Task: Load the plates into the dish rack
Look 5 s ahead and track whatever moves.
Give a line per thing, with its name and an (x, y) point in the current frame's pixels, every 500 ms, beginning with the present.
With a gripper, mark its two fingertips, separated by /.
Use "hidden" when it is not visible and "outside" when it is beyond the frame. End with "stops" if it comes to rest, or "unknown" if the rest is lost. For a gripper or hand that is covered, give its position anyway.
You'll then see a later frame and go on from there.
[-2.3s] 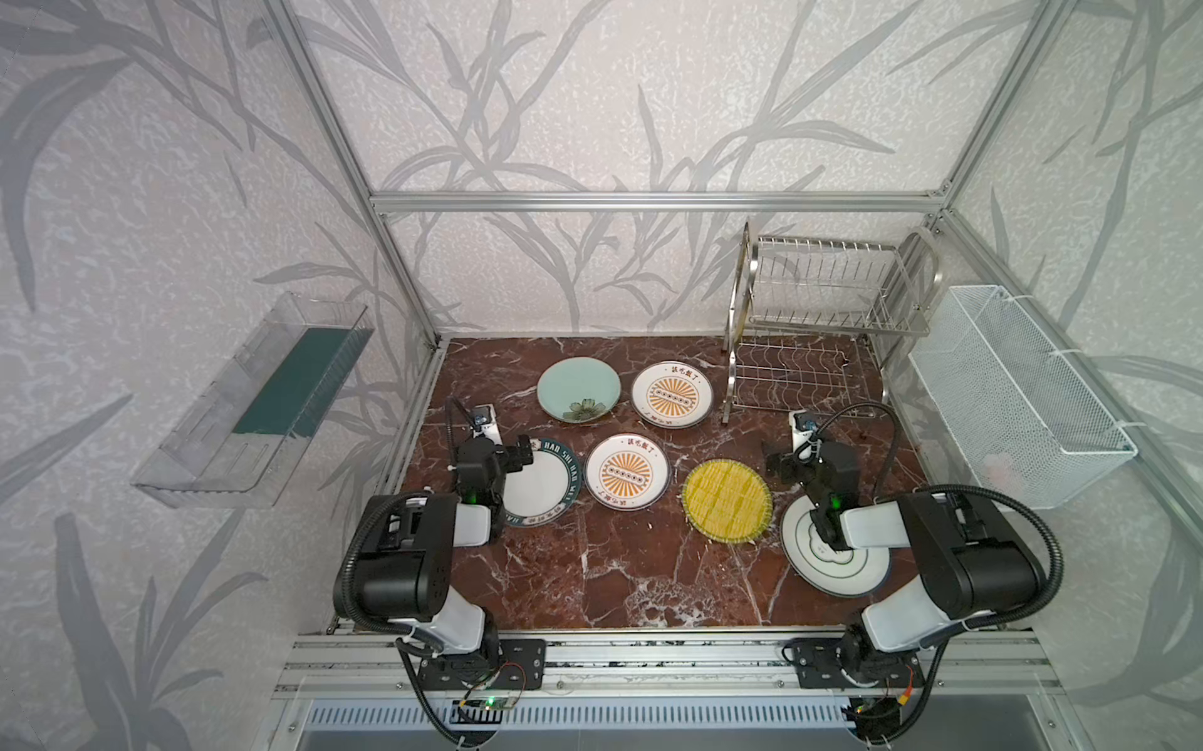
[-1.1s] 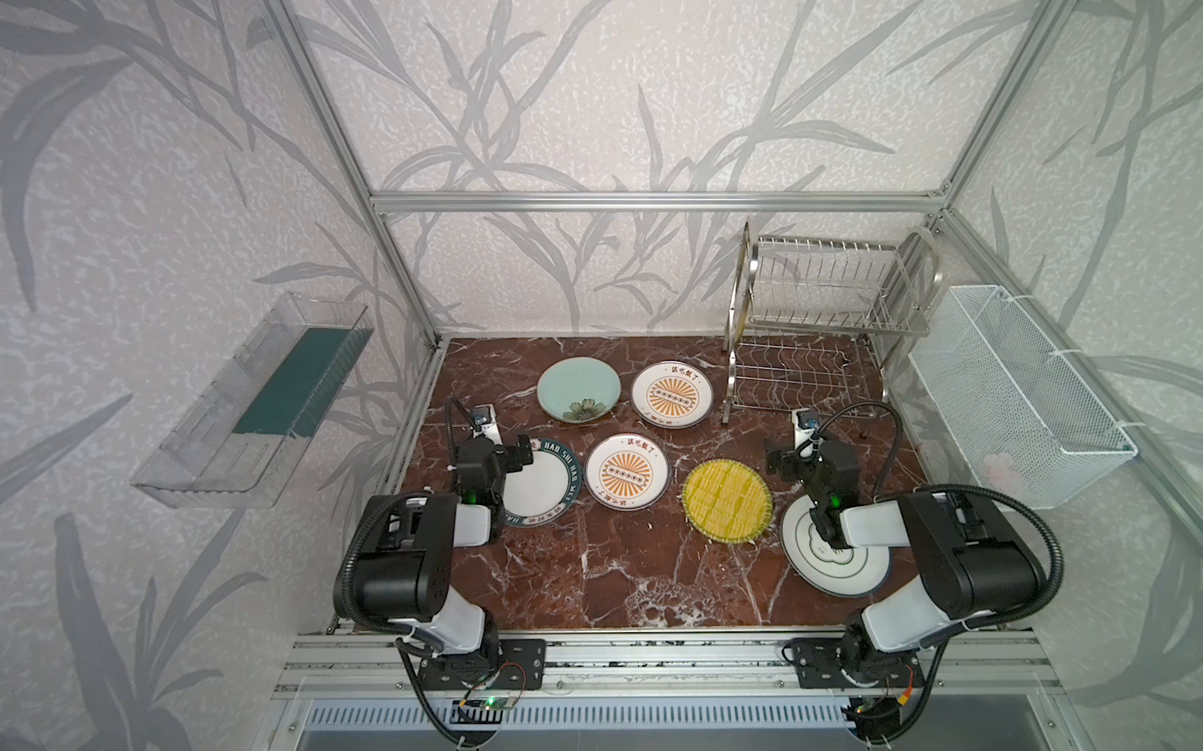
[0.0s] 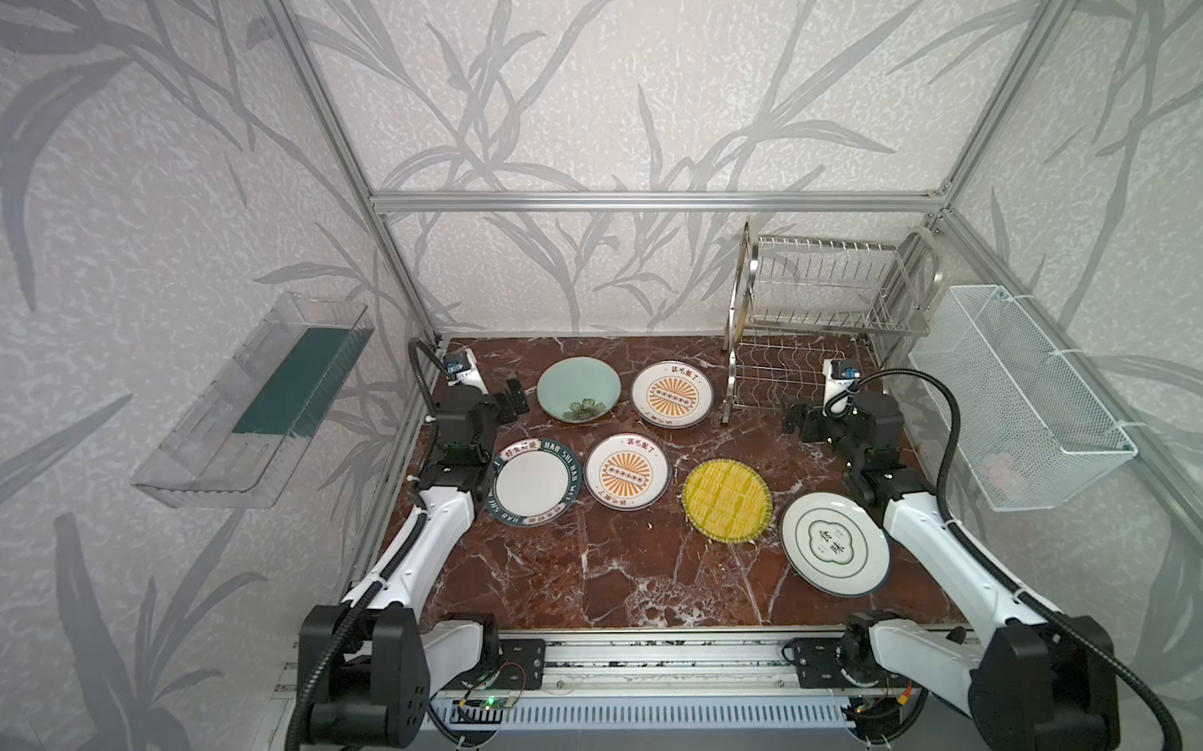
yellow woven plate: (726, 499) (726, 499) (726, 499) (726, 499) (726, 499) (725, 499) (723, 498) (719, 492) (723, 489) (733, 485) (736, 471)
robot's left gripper: (468, 387)/(515, 375) (527, 404)/(572, 395) (551, 422)/(594, 413) (560, 422)/(602, 413) (562, 421)/(603, 412) (565, 420)/(607, 411) (567, 423)/(608, 414) (571, 425)/(611, 415) (581, 426)/(620, 414) (600, 432)/(636, 421) (632, 434)/(662, 425)
robot's right gripper: (781, 397)/(829, 394) (755, 424)/(794, 423) (748, 458)/(778, 462) (751, 490)/(773, 495) (750, 495)/(770, 501) (754, 494)/(767, 498) (752, 493)/(762, 496) (752, 490)/(757, 492) (758, 481)/(761, 483) (767, 478)/(770, 479) (773, 464)/(775, 465)

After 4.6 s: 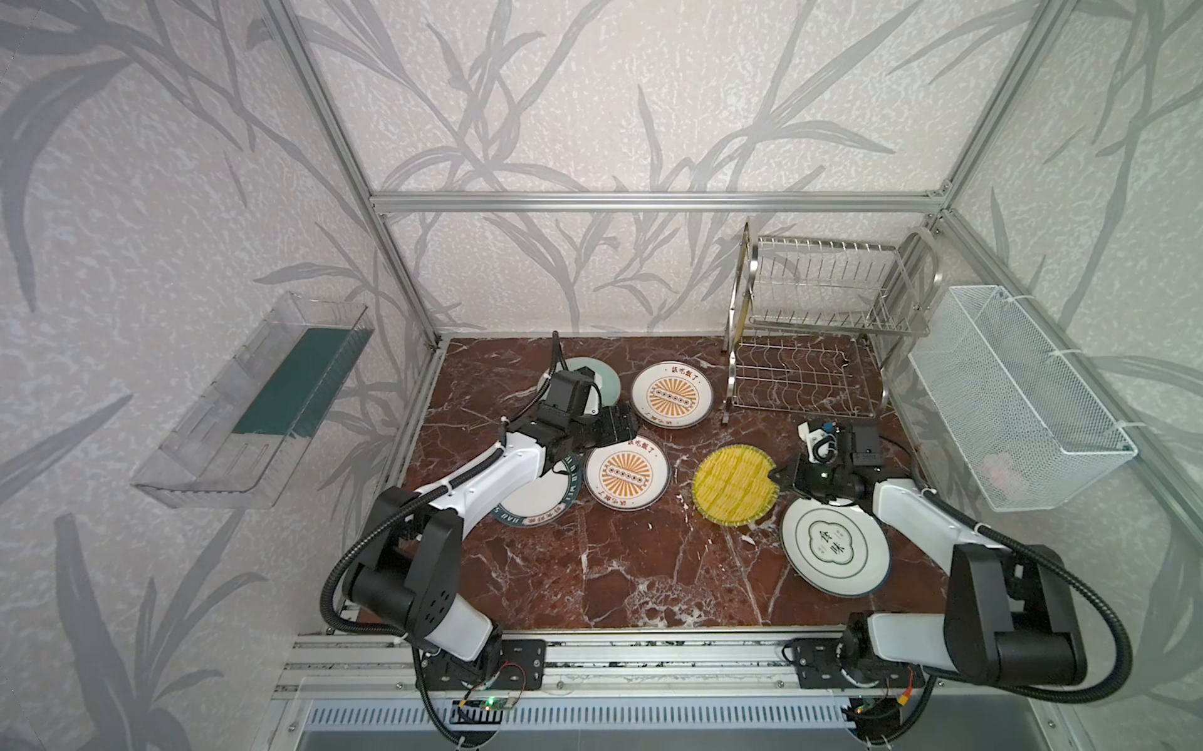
yellow woven plate: (735, 484) (737, 467) (726, 437) (722, 430) (723, 426) (726, 422) (730, 416) (731, 415) (731, 416) (733, 422) (747, 416)
robot's left gripper: (606, 432)/(641, 422) (638, 437)/(668, 428) (666, 437)/(690, 430) (686, 430)/(694, 427) (694, 423)/(694, 423) (697, 417)/(697, 417) (699, 412)/(699, 412) (700, 413)/(700, 413) (698, 415)/(702, 413) (692, 417)/(707, 411) (678, 423)/(697, 418)
robot's right gripper: (769, 475)/(772, 476) (772, 460)/(775, 462) (764, 433)/(765, 435) (760, 425)/(761, 426) (758, 425)/(761, 429) (749, 424)/(754, 430) (745, 420)/(748, 424) (743, 419)/(744, 420) (743, 420)/(744, 421) (745, 427)/(746, 428) (759, 420)/(761, 421)

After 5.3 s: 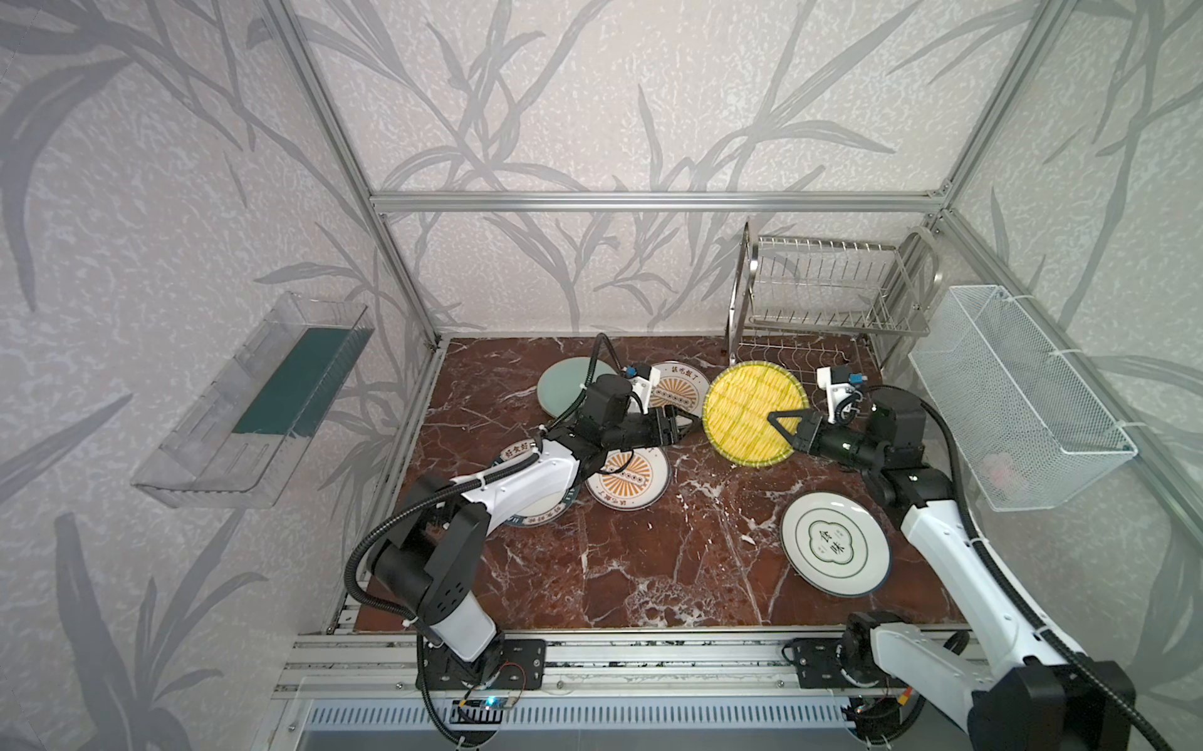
yellow woven plate: (756, 413) (811, 339) (867, 279) (897, 256) (906, 258) (906, 266) stops
robot's right gripper: (769, 416)/(771, 417) (825, 343)/(828, 343) (877, 288)/(882, 288) (912, 256)/(918, 256) (920, 263)/(926, 263) (919, 270)/(924, 271) (919, 271)/(925, 272) (913, 276)/(918, 276) (910, 276)/(916, 276) (905, 276)/(918, 277) (895, 268)/(934, 271)

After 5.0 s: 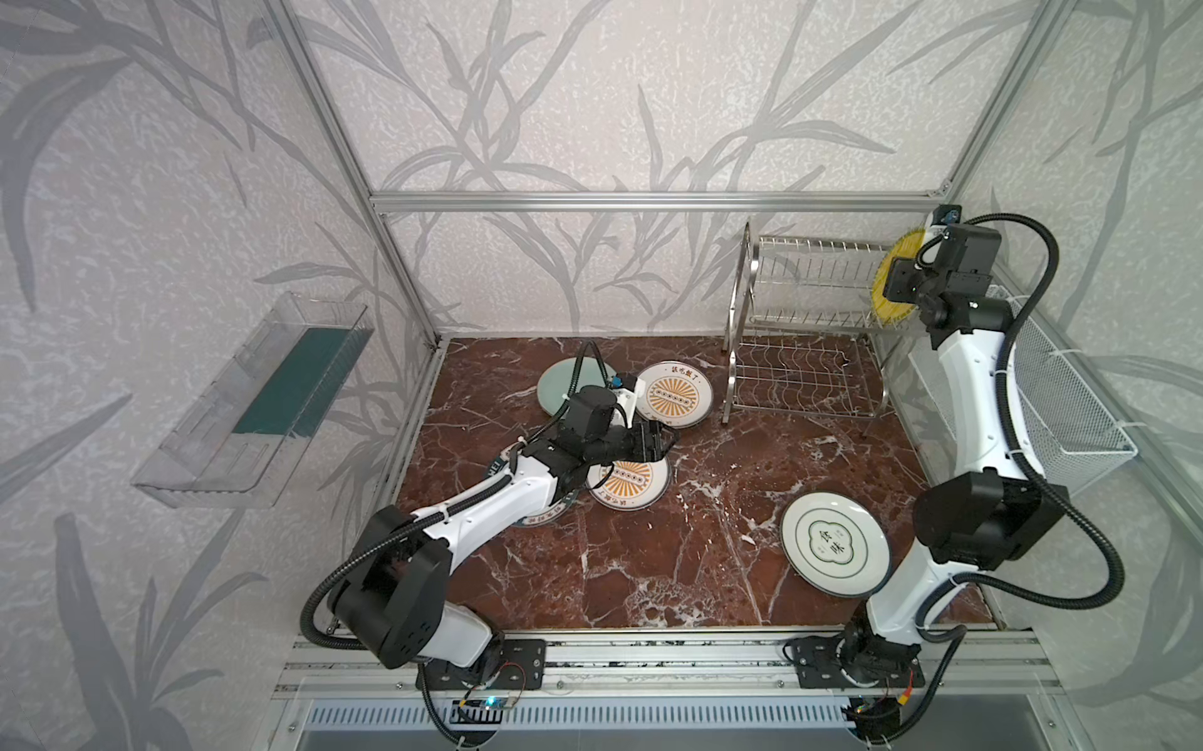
robot's left gripper: (655, 435)/(679, 436) (653, 435)/(677, 436) (651, 426)/(675, 428) (631, 413)/(657, 413) (616, 405)/(643, 404) (611, 422)/(635, 420) (604, 432)/(627, 428) (596, 455)/(619, 448) (586, 468)/(608, 461) stops
robot's right gripper: (895, 268)/(934, 271) (890, 250)/(946, 256) (892, 243)/(955, 249) (830, 306)/(880, 313) (752, 391)/(794, 392) (715, 428)/(753, 429) (709, 430)/(745, 432) (702, 439)/(737, 443) (686, 453)/(712, 457) (666, 466)/(683, 471) (659, 469)/(669, 474)

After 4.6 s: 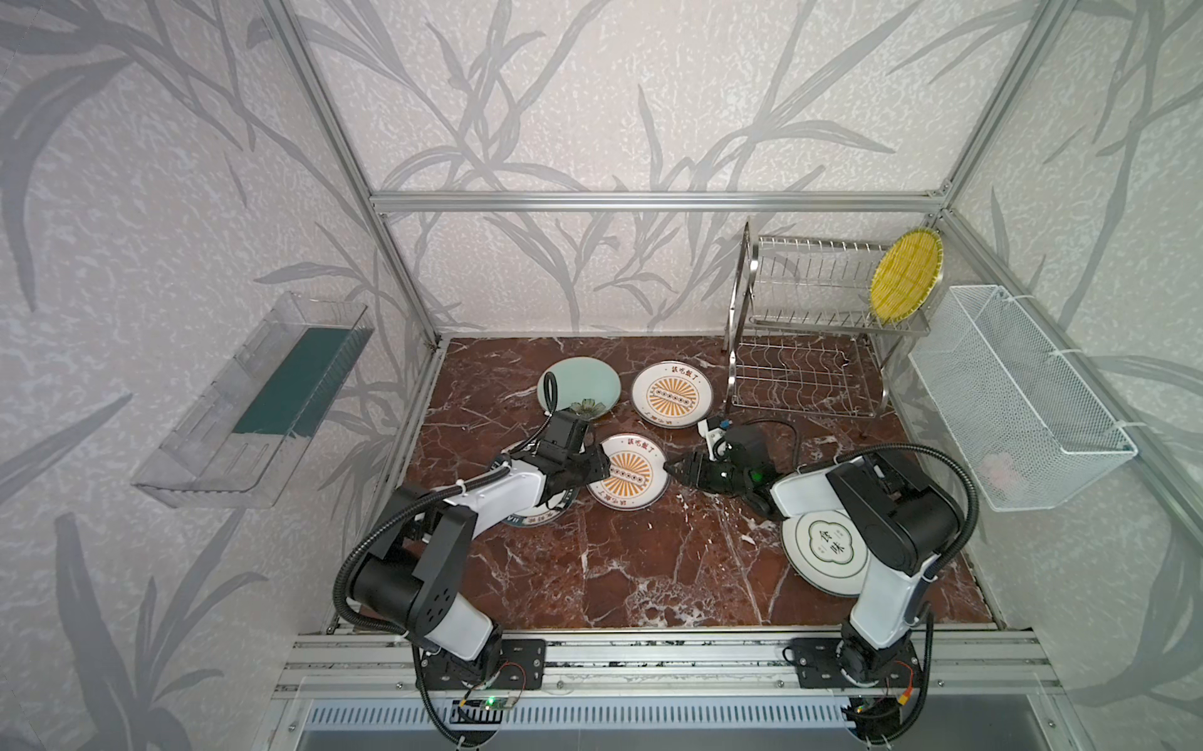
white plate with orange sunburst: (626, 471) (626, 471) (626, 471) (626, 471) (637, 466) (652, 453) (659, 442) (660, 440) (660, 438) (664, 432) (672, 420)
robot's left gripper: (587, 470)/(608, 462) (587, 470)/(608, 463) (589, 470)/(610, 463) (589, 470)/(610, 464) (591, 466)/(612, 459) (590, 449)/(610, 444) (604, 438)/(624, 434) (619, 440)/(634, 436) (628, 439)/(634, 438) (633, 436)/(634, 435) (640, 419)/(640, 419)
robot's right gripper: (663, 467)/(679, 472) (658, 468)/(667, 473) (656, 469)/(662, 472) (657, 469)/(660, 471) (668, 465)/(670, 466) (687, 453)/(688, 454) (695, 441)/(696, 442) (694, 439)/(695, 440) (695, 437)/(696, 438) (698, 437)/(700, 439) (705, 423)/(710, 426)

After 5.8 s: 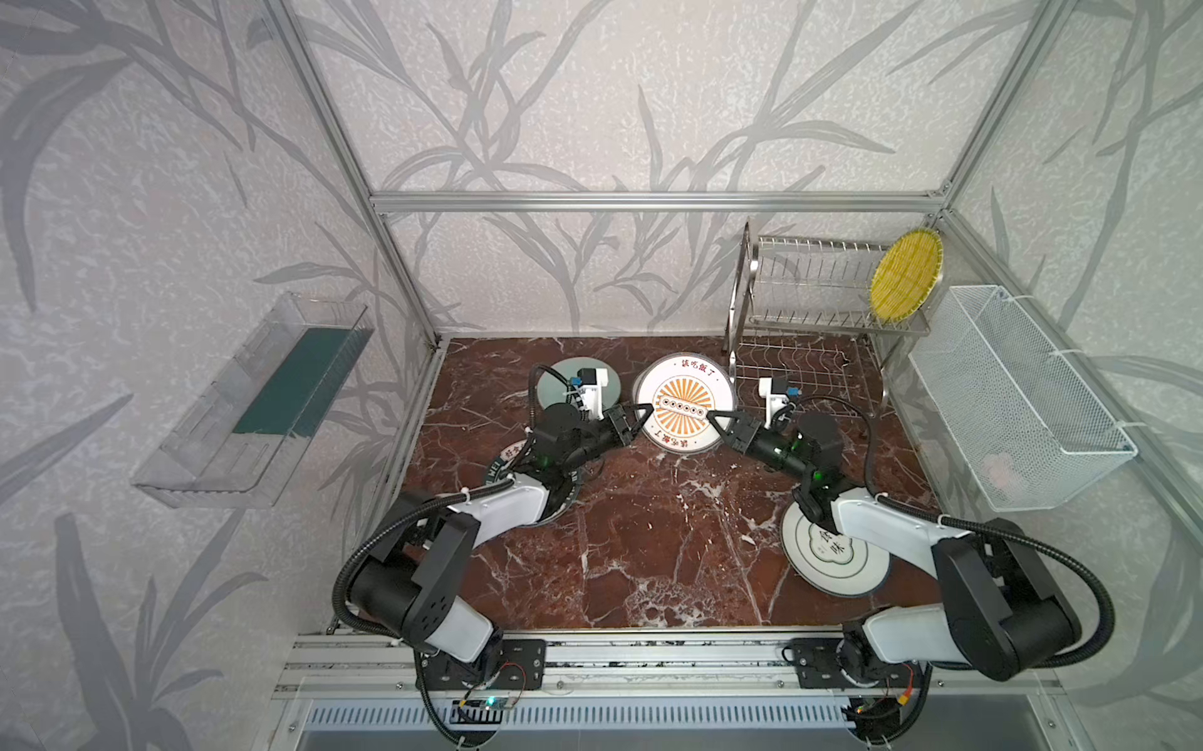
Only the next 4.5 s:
white plate with orange sunburst: (684, 402) (685, 402) (686, 402) (686, 403) (688, 407) (703, 400) (747, 366) (799, 338) (844, 308) (887, 277)
robot's left gripper: (652, 408)/(652, 408) (655, 411)/(655, 411) (654, 410)/(654, 410) (654, 411)/(656, 411) (652, 416)/(660, 413) (645, 415)/(657, 410) (643, 411)/(656, 407) (634, 416)/(649, 413) stops
robot's right gripper: (708, 415)/(713, 417) (708, 413)/(710, 415) (708, 411)/(710, 412) (708, 411)/(710, 412) (709, 415)/(710, 416) (722, 409)/(723, 410) (766, 375)/(768, 376) (822, 348)/(824, 349) (894, 317)/(897, 318) (924, 285)/(928, 286)

